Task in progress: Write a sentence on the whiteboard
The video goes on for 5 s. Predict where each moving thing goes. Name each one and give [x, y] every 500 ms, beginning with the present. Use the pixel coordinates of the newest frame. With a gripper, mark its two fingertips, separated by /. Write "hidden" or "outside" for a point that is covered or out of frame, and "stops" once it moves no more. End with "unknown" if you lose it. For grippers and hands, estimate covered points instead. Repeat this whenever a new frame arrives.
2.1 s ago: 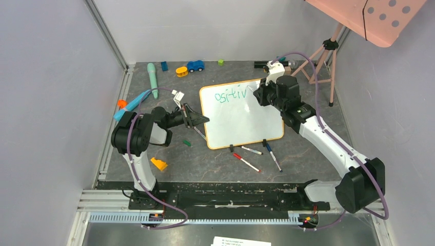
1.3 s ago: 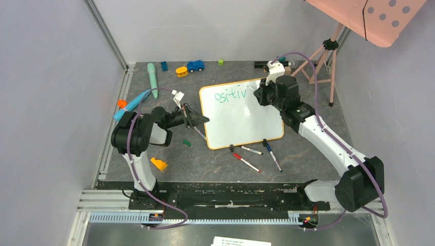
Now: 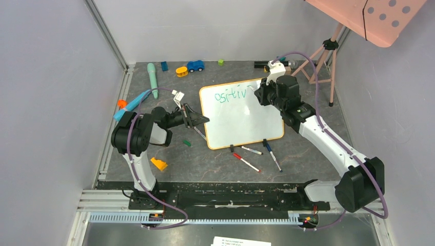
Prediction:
green marker: [256, 93] [257, 95] [256, 97] [256, 99] [256, 102] [258, 102] [260, 99] [262, 97] stops
robot's right gripper: [257, 91]/[258, 91] [258, 93]/[259, 93] [257, 96]/[258, 96] [256, 96]/[257, 96] [258, 103]/[259, 102] [260, 96]/[261, 96] [266, 95]/[267, 95] [263, 96]/[264, 95] [260, 94]/[261, 94] [264, 92]/[265, 92] [263, 89]/[264, 89]

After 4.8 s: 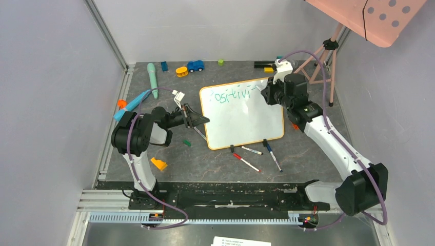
robot's right gripper: [263, 91]/[264, 91] [261, 90]/[262, 89] [262, 97]/[263, 97] [263, 100]/[264, 100] [265, 95]/[266, 95] [266, 92]/[268, 91] [266, 93]/[267, 92] [266, 92]/[267, 92] [267, 96]/[268, 96] [269, 96]/[270, 96] [269, 91]/[270, 91]

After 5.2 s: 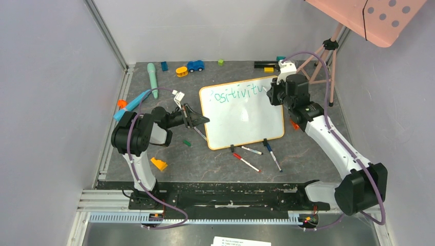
green marker: [268, 93] [268, 103] [263, 102] [261, 103] [251, 111] [237, 119] [224, 118] stops
robot's right gripper: [270, 92]/[271, 92] [269, 103]/[270, 103] [264, 102]/[265, 101] [262, 100]/[263, 100] [250, 111]/[251, 110] [238, 117]/[239, 116] [225, 116]/[226, 116] [223, 116]/[224, 116] [221, 116]/[222, 116] [221, 117]/[222, 116] [223, 119]/[224, 119]

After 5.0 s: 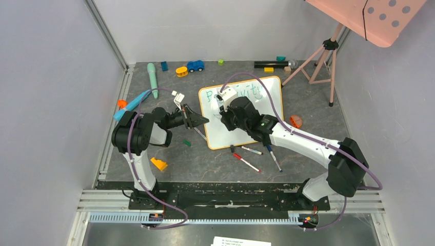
green marker: [222, 120] [223, 120] [225, 120] [227, 121] [228, 116] [229, 114] stops
robot's right gripper: [223, 119]/[224, 118] [225, 120]/[226, 119] [224, 115]/[225, 114] [228, 120]/[229, 119] [229, 115]/[230, 114] [230, 112]/[231, 111] stops

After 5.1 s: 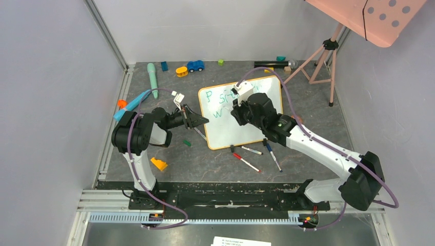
robot's right gripper: [233, 111]/[234, 110] [233, 114]/[234, 113] [233, 115]/[234, 115] [233, 115]/[234, 115] [235, 120]/[236, 119] [236, 111]/[237, 111] [237, 111]/[238, 110] [237, 112]/[238, 111] [237, 113]/[238, 113] stops

